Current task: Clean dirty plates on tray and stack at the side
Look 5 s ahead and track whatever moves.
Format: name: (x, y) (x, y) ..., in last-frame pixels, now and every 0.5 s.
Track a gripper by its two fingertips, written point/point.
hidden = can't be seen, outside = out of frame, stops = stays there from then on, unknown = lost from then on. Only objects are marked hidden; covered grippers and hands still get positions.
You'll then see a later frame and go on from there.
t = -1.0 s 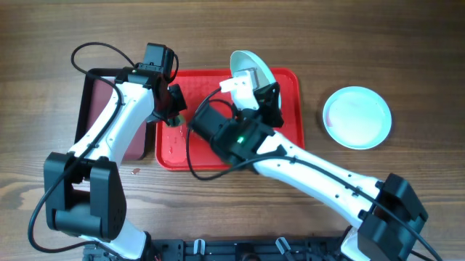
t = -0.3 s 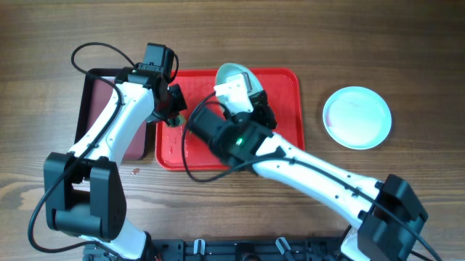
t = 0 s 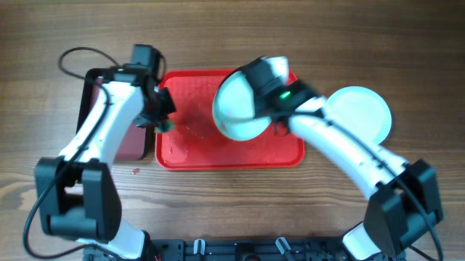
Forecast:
light blue plate: (243, 106) (335, 100) (366, 112) (351, 113) stops
green and yellow sponge: (163, 125) (131, 119) (125, 122) (125, 123) (109, 125) (96, 121) stops
robot's left gripper: (161, 117)/(161, 117) (119, 110)/(119, 110) (122, 113)/(122, 113) (123, 115)/(123, 115) (105, 110)/(125, 105) (90, 88)/(128, 77) (98, 88)/(135, 77) stops
robot's right gripper: (276, 97)/(277, 97) (394, 110)/(395, 110) (377, 134)/(378, 135) (371, 110)/(393, 126) (353, 105)/(378, 118) (356, 92)/(381, 103) (363, 101)/(396, 117) (372, 88)/(412, 100) (327, 129)/(361, 128) (323, 134)/(356, 133) (323, 134)/(356, 133)

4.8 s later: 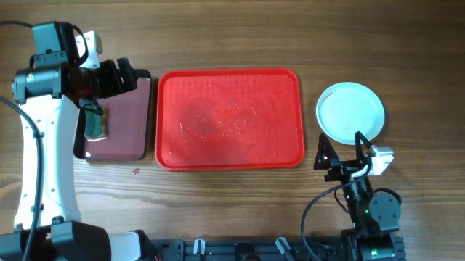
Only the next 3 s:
robot's left gripper: (99, 88)/(136, 76) (86, 71)/(132, 65) (118, 123)/(158, 125) (126, 137)/(164, 140) stops

